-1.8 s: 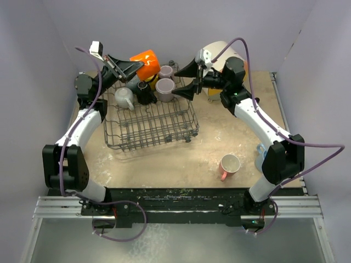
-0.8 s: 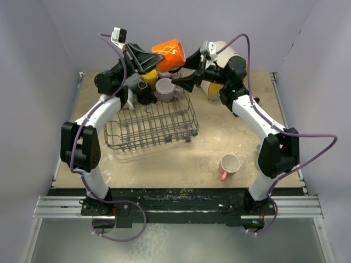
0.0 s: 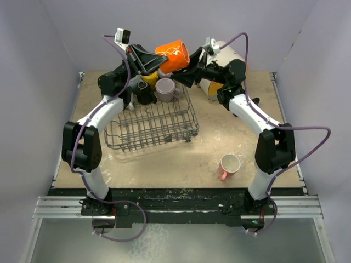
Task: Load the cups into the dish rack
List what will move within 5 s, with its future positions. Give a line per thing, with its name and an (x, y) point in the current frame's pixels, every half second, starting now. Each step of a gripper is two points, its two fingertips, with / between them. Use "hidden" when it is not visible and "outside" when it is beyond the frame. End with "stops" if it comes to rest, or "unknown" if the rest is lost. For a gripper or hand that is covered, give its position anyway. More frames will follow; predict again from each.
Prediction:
orange mug with black handle: (173, 57) (174, 58) (174, 59) (174, 60) (173, 63) (172, 65) (171, 67) (170, 73) (170, 79) (166, 92) (167, 99)
robot's left gripper: (168, 57)/(167, 57) (169, 57)/(168, 57) (169, 57)/(168, 57) (169, 58)/(167, 57) (166, 66)/(160, 66) (146, 75)/(147, 76) (122, 86)/(134, 83) (106, 111)/(123, 104) (102, 119)/(120, 110) (100, 123)/(118, 112) (100, 124)/(118, 114)
robot's right gripper: (171, 75)/(173, 65) (171, 73)/(172, 66) (172, 72)/(172, 70) (172, 75)/(172, 73) (171, 77)/(171, 76) (172, 79)/(171, 77) (171, 81)/(171, 79) (172, 85)/(172, 83) (173, 90)/(174, 88) (172, 102)/(173, 100) (173, 109)/(174, 107)

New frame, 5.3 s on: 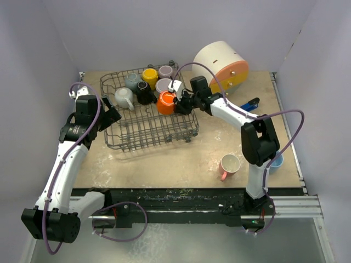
orange mug with black handle: (167, 103) (171, 107) (172, 109) stops
robot's left gripper: (100, 124)/(118, 114) (102, 125)/(120, 114) (105, 123)/(123, 113) (104, 119)/(122, 111) (100, 125)/(120, 118) (99, 134)/(118, 126) (103, 141)/(120, 131) (103, 138)/(121, 128) (92, 136)/(113, 128) (85, 139)/(107, 135) (75, 135)/(88, 131)
robot's right gripper: (175, 111)/(176, 109) (179, 115)/(180, 114) (180, 118)/(181, 117) (178, 120)/(182, 115) (183, 117)/(186, 108) (169, 108)/(169, 106) (157, 121)/(158, 120) (166, 121)/(167, 120) (159, 123)/(159, 120) (161, 111)/(161, 107) (166, 111)/(165, 107)

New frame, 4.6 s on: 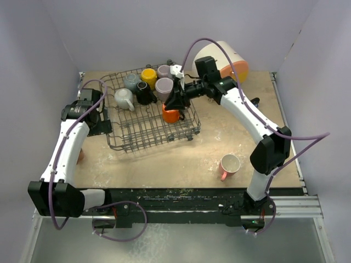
small salmon patterned mug: (76, 152) (76, 152) (76, 152) (76, 152) (76, 150) (81, 135) (99, 106) (114, 79) (124, 66) (142, 61) (153, 58)
robot's left gripper: (83, 138)/(105, 134) (75, 137)/(86, 133) (74, 143)/(84, 137) (77, 147)/(83, 142) (82, 146)/(83, 146) (83, 135)/(83, 134) (92, 101)/(92, 101) (112, 78)/(112, 78) (120, 66)/(120, 66) (137, 61)/(137, 61) (149, 61)/(149, 61)
robot's right gripper: (164, 109)/(164, 105) (167, 112)/(166, 108) (168, 114)/(168, 110) (167, 114)/(167, 110) (167, 114)/(167, 111) (167, 112)/(166, 108) (166, 96)/(166, 89) (165, 91)/(166, 84) (164, 96)/(165, 86) (164, 93)/(165, 82) (163, 86)/(164, 75)

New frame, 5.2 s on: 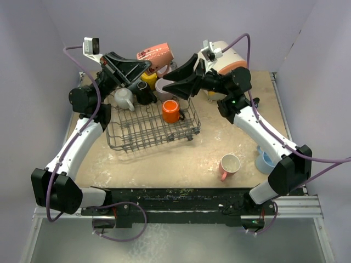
small salmon patterned mug: (156, 58) (158, 60) (164, 62) (165, 64) (163, 69) (155, 83) (144, 104) (147, 107) (150, 111) (153, 114) (153, 115)
robot's left gripper: (150, 61)/(150, 61) (152, 63)/(152, 63) (159, 65)/(159, 65) (160, 64)/(158, 66) (142, 74)/(144, 74) (106, 118)/(121, 104) (103, 135)/(119, 121) stops
robot's right gripper: (163, 86)/(164, 76) (171, 78)/(171, 70) (166, 74)/(167, 70) (166, 74)/(166, 72) (167, 78)/(167, 76) (160, 89)/(161, 87) (152, 109)/(153, 108) (155, 112)/(157, 111) (156, 117)/(157, 116) (159, 119)/(160, 118) (152, 118)/(157, 113)

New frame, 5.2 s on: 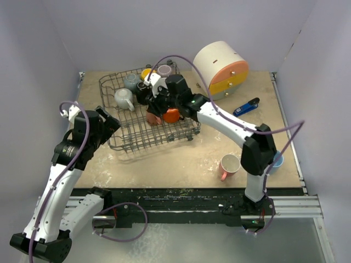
robot's left gripper: (102, 136)/(118, 121) (107, 120)/(121, 109) (126, 109)/(140, 103) (131, 108)/(144, 101) (133, 113)/(146, 105) (134, 119)/(146, 115) (140, 125)/(150, 120) stops
robot's right gripper: (148, 110)/(152, 104) (166, 117)/(166, 109) (177, 119)/(177, 110) (193, 118)/(193, 109) (201, 129)/(202, 119) (214, 135)/(215, 126) (222, 146)/(224, 137) (227, 148)/(229, 139) (224, 149)/(226, 139) (229, 156)/(231, 146) (231, 157)/(233, 152)

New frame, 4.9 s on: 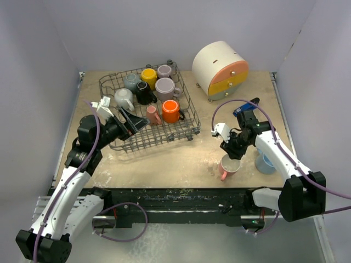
pink mug with white interior: (229, 166) (228, 162) (224, 151) (221, 139) (217, 113) (211, 90) (208, 80) (204, 85) (203, 87) stops
robot's left gripper: (139, 126)/(149, 120) (139, 126)/(149, 120) (140, 124)/(149, 117) (142, 119)/(149, 112) (148, 104)/(150, 99) (158, 93)/(156, 89) (182, 97)/(179, 94) (201, 101)/(199, 97) (202, 100)/(202, 97) (202, 100)/(202, 99) (197, 102)/(197, 102)
robot's right gripper: (231, 157)/(233, 151) (231, 153)/(231, 152) (228, 151)/(229, 151) (226, 135)/(226, 134) (225, 102)/(226, 101) (223, 78)/(223, 77) (221, 67)/(222, 66) (216, 73)/(217, 72) (215, 77)/(215, 76) (216, 76)/(216, 75) (212, 93)/(217, 81)

